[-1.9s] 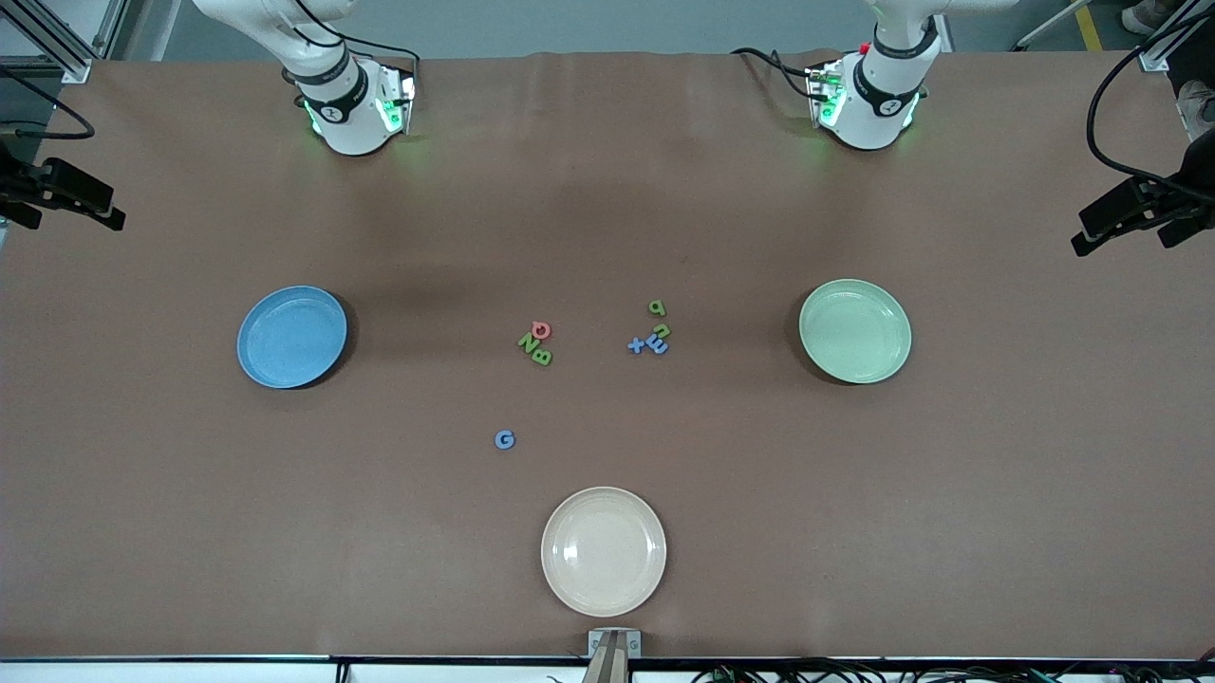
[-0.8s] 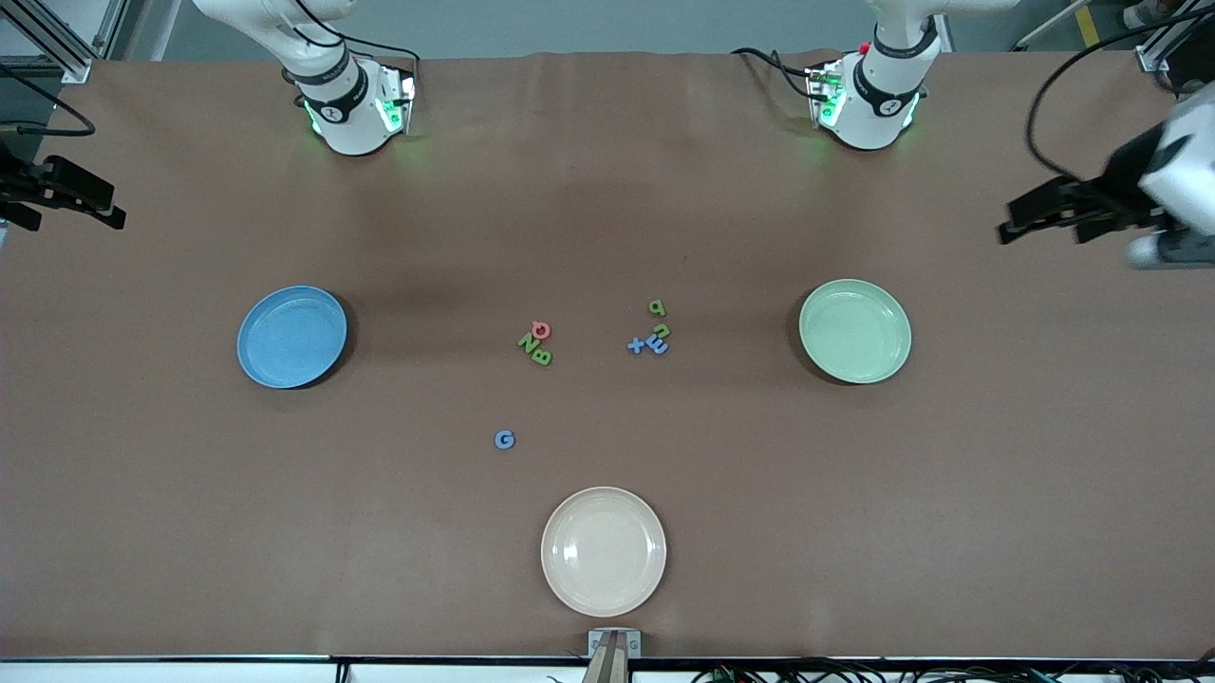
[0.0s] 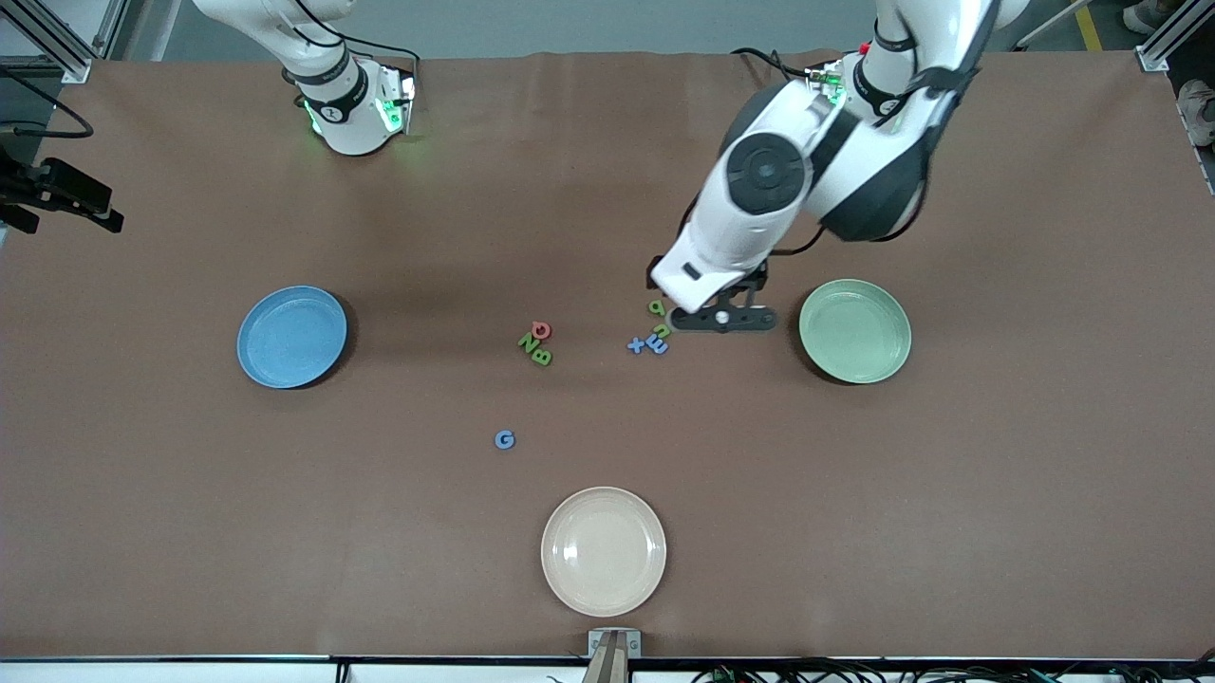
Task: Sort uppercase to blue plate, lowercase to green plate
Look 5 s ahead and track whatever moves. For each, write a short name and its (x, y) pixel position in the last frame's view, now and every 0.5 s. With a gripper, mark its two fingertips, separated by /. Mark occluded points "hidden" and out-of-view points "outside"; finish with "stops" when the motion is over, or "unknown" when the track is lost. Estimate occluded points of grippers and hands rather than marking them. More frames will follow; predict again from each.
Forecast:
robot's left gripper: (666, 292)/(727, 292) (629, 313)/(683, 321) (617, 323)/(663, 344) (619, 336)/(656, 358) (622, 342)/(650, 360) (624, 341)/(649, 358) (624, 337)/(646, 353) (629, 341)/(645, 352) (632, 344)/(643, 351) (642, 342)/(656, 349) (727, 331)/(743, 335)
robot's right gripper: (41, 227)/(119, 225) (41, 227)/(120, 226) (40, 227)/(118, 225) (50, 262)/(126, 261) (108, 307)/(176, 309) (225, 314)/(286, 334) (322, 318)/(369, 348) (411, 312)/(449, 343) (461, 317)/(491, 346) (487, 309)/(522, 340) (511, 319)/(548, 344)

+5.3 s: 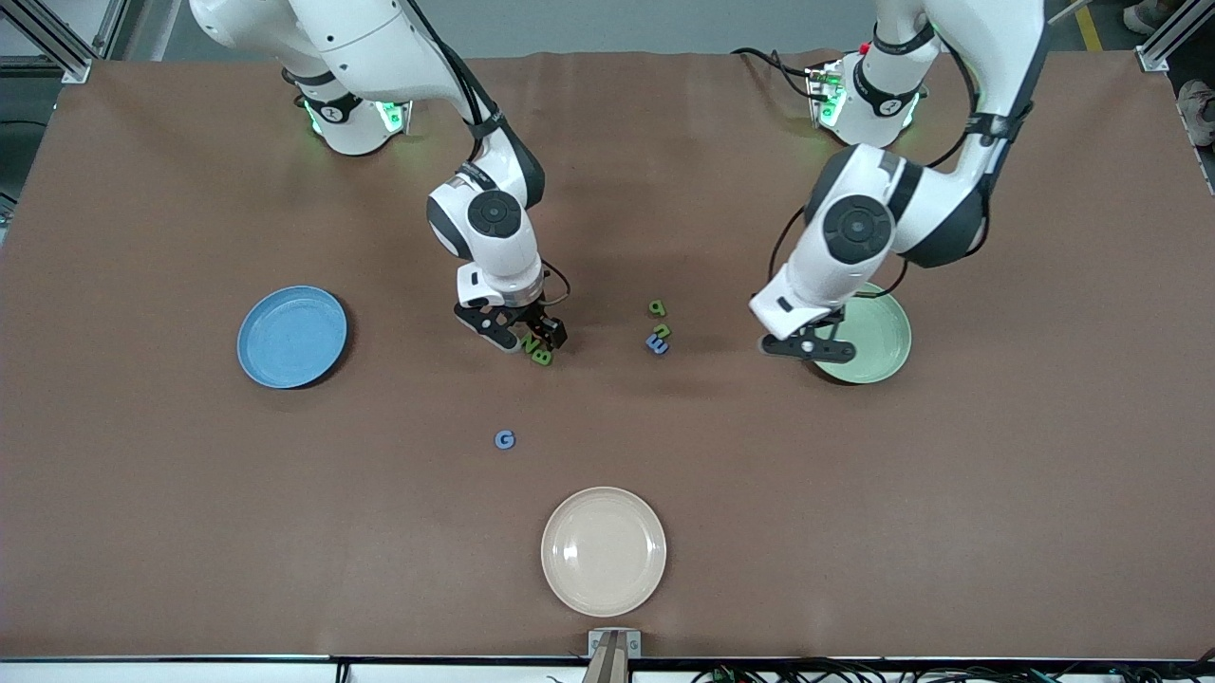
red letter Q: hidden (541, 330) (541, 330) (542, 331) (531, 332) (482, 331) (433, 330) (360, 333) (308, 333) stops
robot's left gripper: (776, 325)/(792, 327) (829, 316)/(844, 316) (835, 313)/(849, 313) (828, 313)/(842, 312) (821, 312)/(847, 313) (799, 324)/(849, 331) (730, 334)/(780, 351) (660, 337)/(706, 360) (630, 332)/(672, 356) stops
robot's right gripper: (515, 323)/(552, 346) (525, 322)/(560, 342) (529, 323)/(557, 338) (535, 327)/(553, 336) (536, 327)/(553, 336) (515, 328)/(533, 336) (434, 330)/(456, 337) (323, 334)/(347, 337) (282, 326)/(304, 326) (266, 317)/(308, 318) (321, 315)/(369, 327)

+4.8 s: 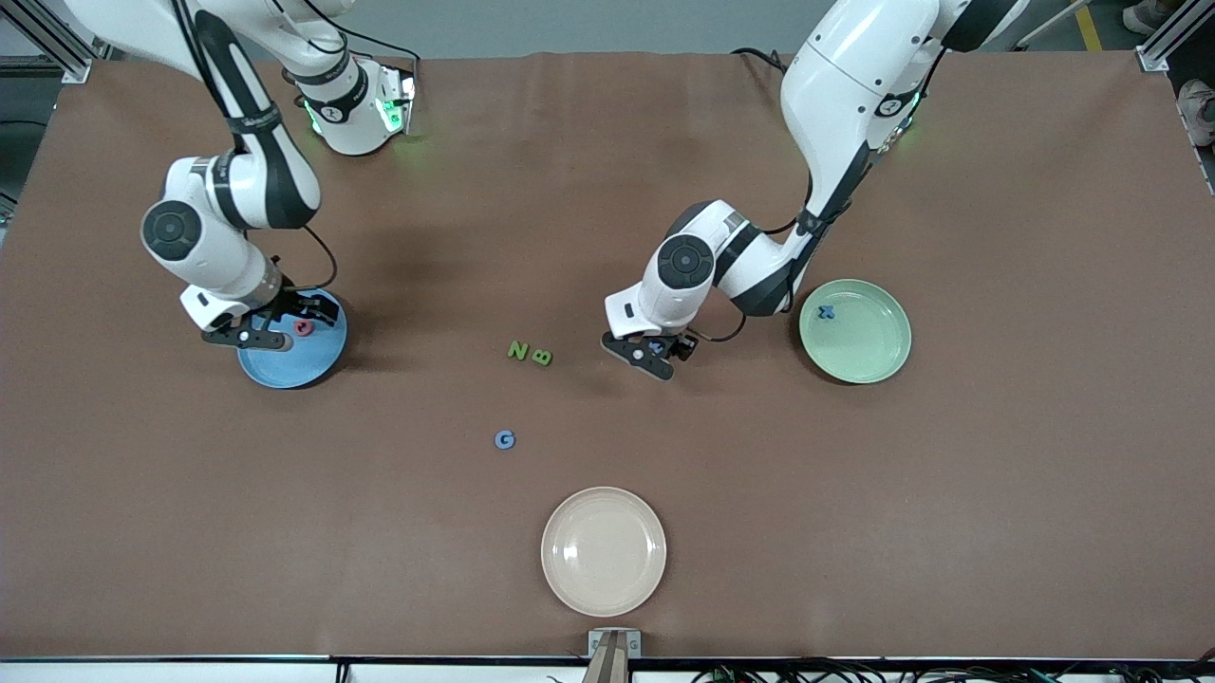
robot's left gripper: (634, 333)/(669, 353) (635, 331)/(668, 350) (639, 333)/(668, 349) (644, 337)/(666, 349) (646, 339)/(664, 349) (661, 337)/(681, 347) (710, 321)/(731, 331) (799, 305)/(821, 316) (859, 313)/(880, 324) stops
robot's right gripper: (283, 318)/(332, 322) (360, 311)/(405, 332) (412, 312)/(457, 333) (460, 322)/(500, 336) (487, 334)/(523, 345) (491, 340)/(526, 351) (495, 344)/(529, 353) (503, 346)/(525, 352) (507, 348)/(522, 352) (474, 351)/(490, 356) (363, 341)/(382, 343)

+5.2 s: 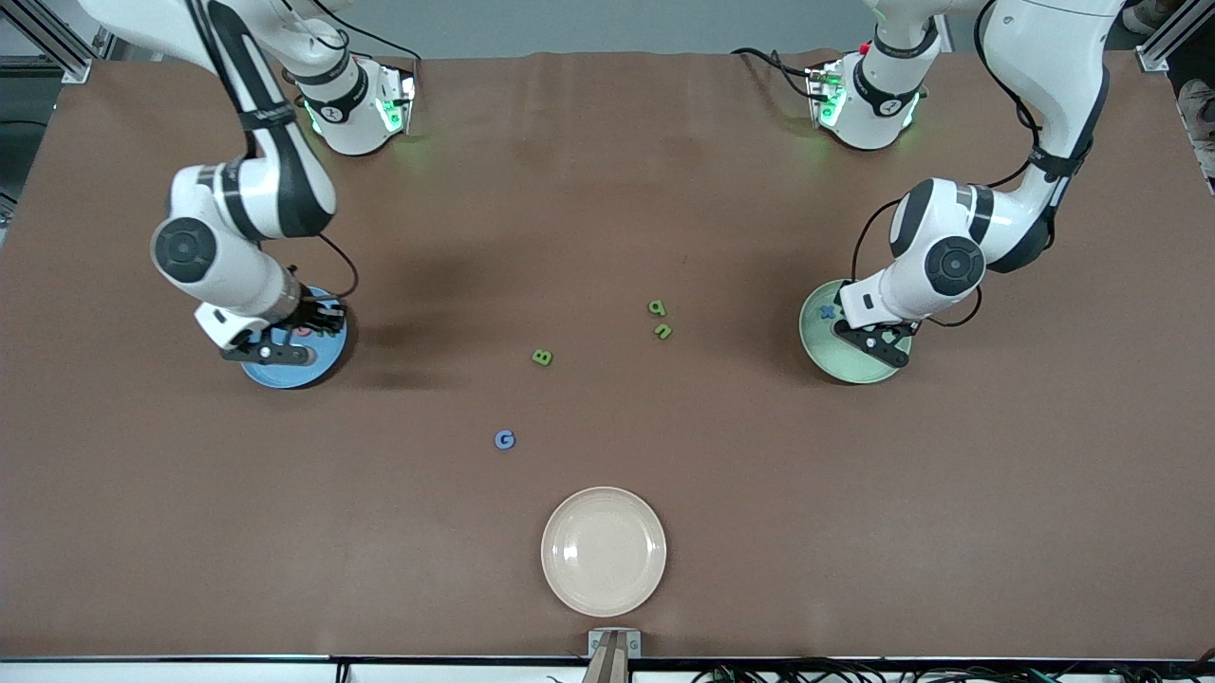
robot's left gripper: (850, 312)/(878, 327) (814, 317)/(863, 334) (729, 334)/(780, 327) (668, 344)/(713, 324) (649, 346)/(693, 327) (639, 343)/(679, 323) (646, 338)/(678, 321) (650, 335)/(671, 324) (653, 334)/(666, 328) (667, 345)/(680, 339) (734, 340)/(748, 335)
robot's right gripper: (319, 327)/(338, 328) (307, 310)/(331, 311) (289, 311)/(339, 313) (367, 316)/(416, 324) (448, 336)/(494, 352) (492, 355)/(534, 371) (514, 356)/(552, 371) (525, 351)/(558, 364) (536, 356)/(552, 363) (502, 357)/(518, 363) (381, 353)/(400, 356)

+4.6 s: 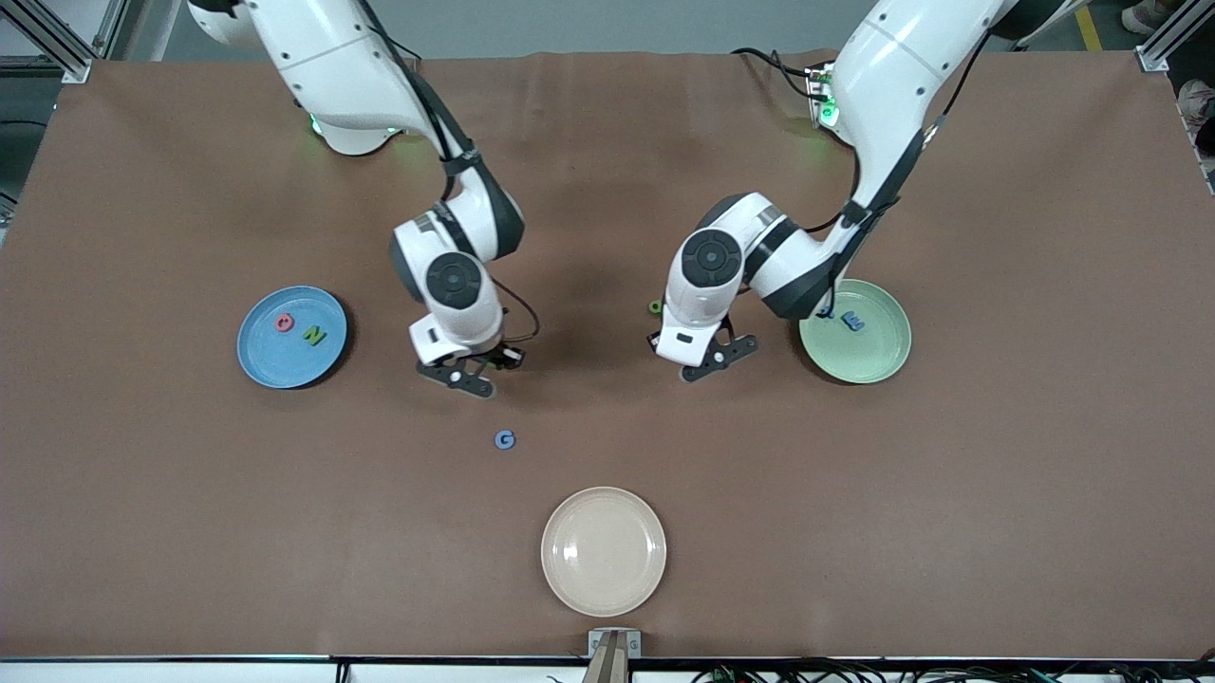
robot's left gripper: (678, 345)/(691, 339) (757, 340)/(771, 335) (820, 346)/(835, 343) (826, 342)/(840, 340) (829, 341)/(843, 340) (826, 344)/(853, 341) (767, 340)/(817, 342) (672, 316)/(723, 324) (628, 303)/(677, 304) (629, 309)/(676, 305) (636, 319)/(677, 314)
robot's right gripper: (479, 358)/(496, 364) (348, 346)/(368, 349) (251, 306)/(271, 306) (252, 291)/(272, 291) (276, 304)/(295, 304) (272, 307)/(315, 306) (323, 329)/(372, 334) (417, 365)/(462, 383) (446, 400)/(490, 422) (481, 415)/(520, 442) (486, 425)/(524, 451)

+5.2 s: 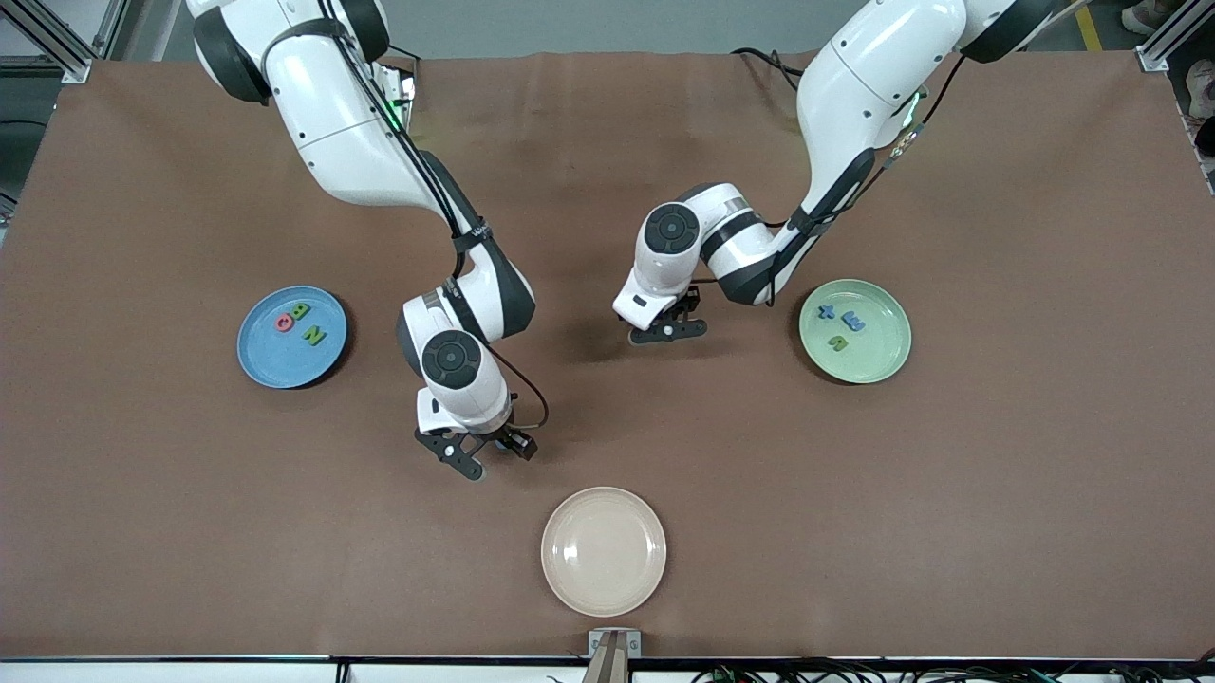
robot's left gripper: (637, 319)/(675, 314) (642, 320)/(672, 316) (647, 319)/(669, 316) (655, 319)/(663, 318) (664, 326)/(669, 326) (702, 333)/(707, 333) (791, 339)/(797, 339) (863, 343)/(868, 344) (889, 343)/(895, 344) (881, 341)/(889, 343) (868, 339)/(910, 348)
robot's right gripper: (486, 427)/(522, 452) (487, 428)/(518, 451) (490, 431)/(518, 451) (497, 437)/(512, 448) (468, 430)/(484, 439) (387, 419)/(406, 424) (284, 365)/(303, 366) (273, 325)/(291, 325) (281, 315)/(304, 314) (252, 315)/(301, 314) (171, 320)/(229, 319)

